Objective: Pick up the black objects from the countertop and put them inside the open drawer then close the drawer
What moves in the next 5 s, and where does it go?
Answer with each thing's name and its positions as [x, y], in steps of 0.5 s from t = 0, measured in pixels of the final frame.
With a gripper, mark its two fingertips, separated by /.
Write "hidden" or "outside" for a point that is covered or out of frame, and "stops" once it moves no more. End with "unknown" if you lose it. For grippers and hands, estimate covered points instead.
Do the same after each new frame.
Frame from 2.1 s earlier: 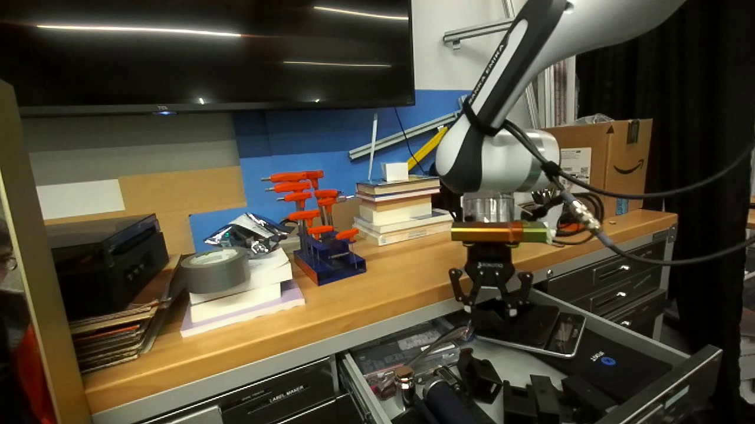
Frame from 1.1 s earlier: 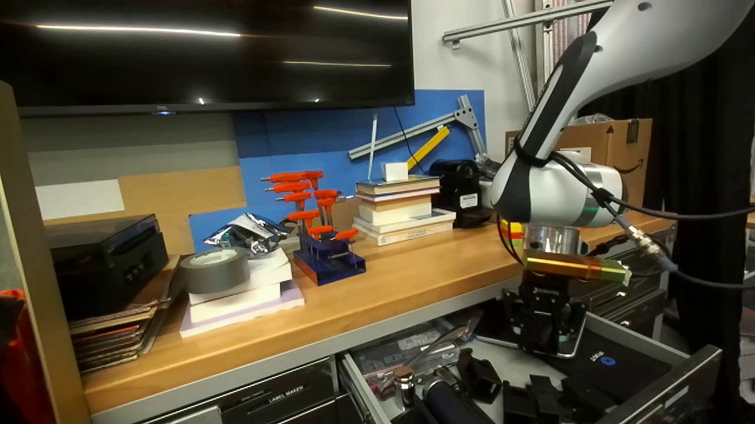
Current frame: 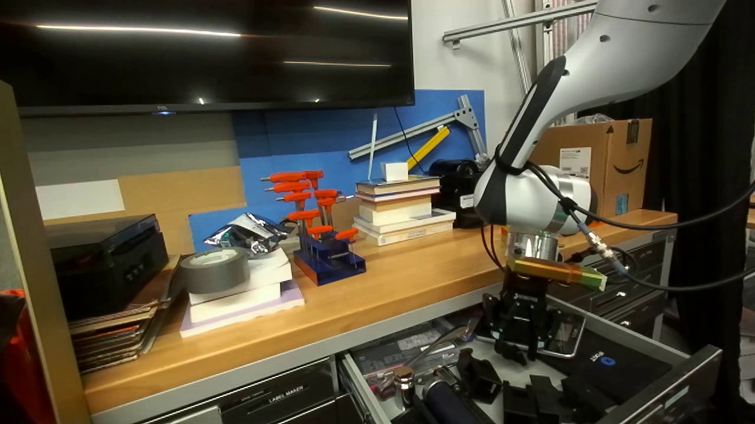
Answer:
small black plastic part: [512, 350] [505, 371] [505, 372] [505, 372] [505, 372] [513, 378] [527, 390] stops
metal workbench drawer: [525, 380] [525, 380] [525, 380] [525, 380] [525, 380] [533, 386] [547, 396] stops
gripper: [531, 360]/[501, 354] [557, 358]/[506, 351] [609, 358]/[544, 356] [651, 414]/[569, 399] [577, 401]/[518, 369] outside/[541, 402] [641, 381]/[566, 371] [672, 399]/[584, 390] outside/[564, 409] outside/[551, 421] outside

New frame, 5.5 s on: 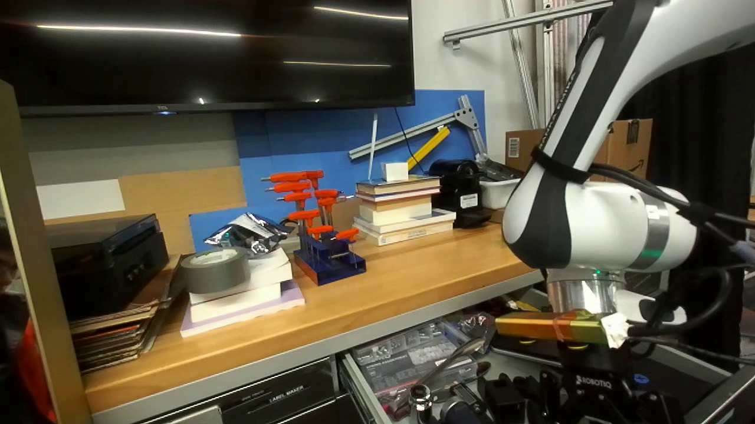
small black plastic part: [527, 390] [510, 375] [493, 360] [471, 344] [449, 328] hidden hidden hidden hidden [455, 332] [455, 332]
metal workbench drawer: [547, 396] [526, 386] [505, 377] [478, 369] [449, 361] [436, 356] [436, 357] [442, 360] [448, 363] [454, 366] [454, 366]
gripper: outside outside outside/[531, 405] [573, 405]/[520, 372] [530, 367]/[486, 343] [520, 357]/[477, 338] [546, 346]/[497, 334] [566, 359]/[511, 349] [588, 358]/[529, 352] [622, 391]/[553, 381] outside/[562, 420]

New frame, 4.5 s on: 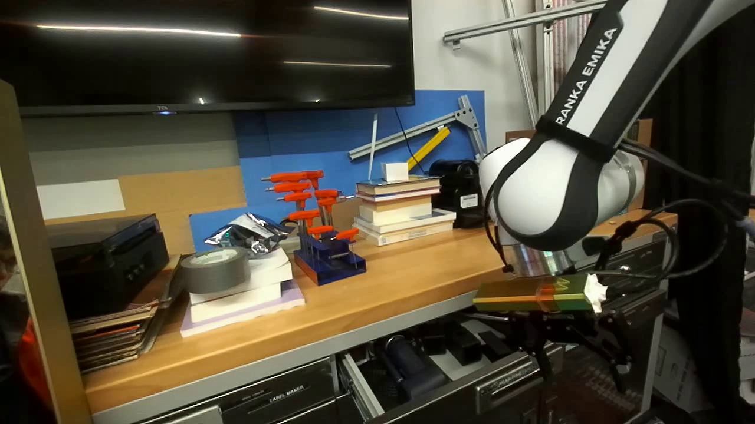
metal workbench drawer: [454, 366] [454, 366] [445, 362] [430, 354] [415, 346] stops
gripper: [619, 386]/[551, 377] outside/[563, 419] outside/[541, 416] [562, 412]/[508, 399] [522, 384]/[477, 374] [516, 382]/[473, 373] [509, 358]/[466, 357] [494, 316]/[450, 322] [532, 266]/[482, 271] [568, 217]/[510, 220] [611, 220]/[549, 227]

